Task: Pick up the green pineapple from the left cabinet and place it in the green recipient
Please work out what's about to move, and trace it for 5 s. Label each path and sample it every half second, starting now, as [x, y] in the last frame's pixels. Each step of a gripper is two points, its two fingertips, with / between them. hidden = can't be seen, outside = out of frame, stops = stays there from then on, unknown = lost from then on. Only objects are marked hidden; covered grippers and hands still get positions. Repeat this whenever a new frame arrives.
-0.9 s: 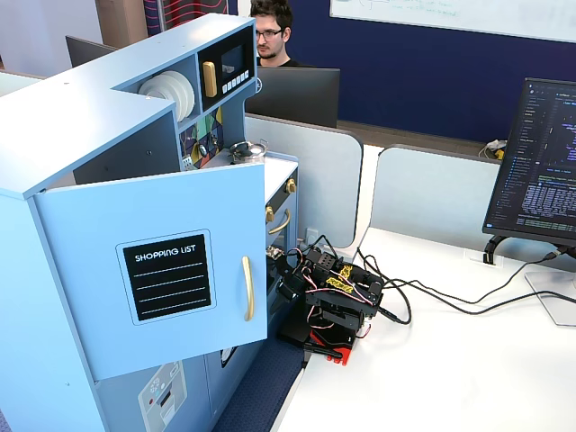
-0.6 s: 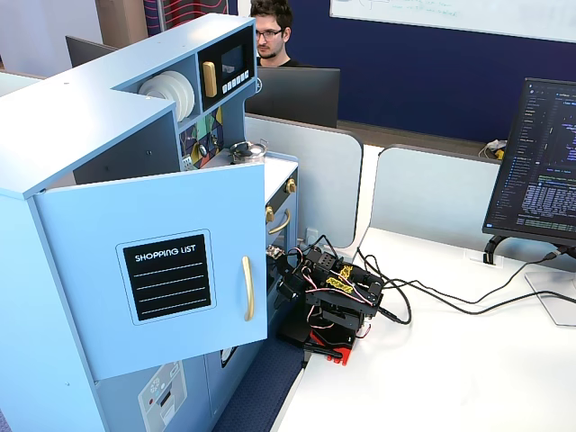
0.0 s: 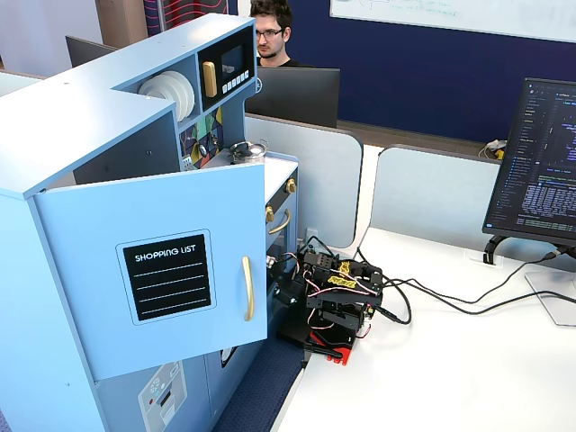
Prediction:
black robot gripper: [245, 310]/[243, 315] [219, 286]/[217, 301] [207, 263]/[205, 284] [189, 261]/[186, 283] [171, 260]/[167, 283] [161, 261]/[158, 282] [151, 263]/[148, 281] [147, 265]/[145, 277] [158, 257]/[156, 268] [195, 231]/[192, 242] [219, 189]/[214, 199]

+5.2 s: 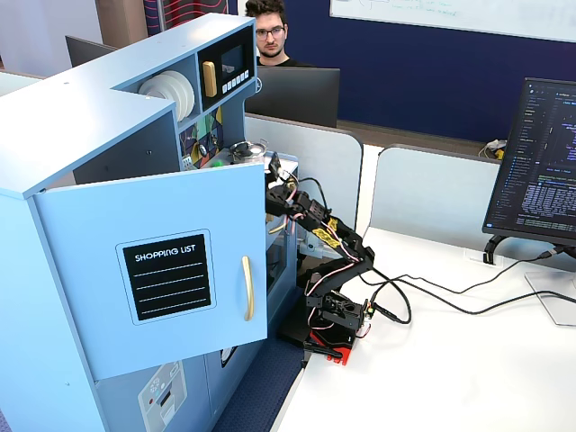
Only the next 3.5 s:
black robot gripper: [221, 170]/[215, 179] [205, 175]/[197, 185] [188, 179]/[178, 191] [200, 176]/[190, 189] [221, 223]/[215, 232] [231, 249]/[227, 256] [240, 271]/[236, 276] [248, 292]/[245, 297]

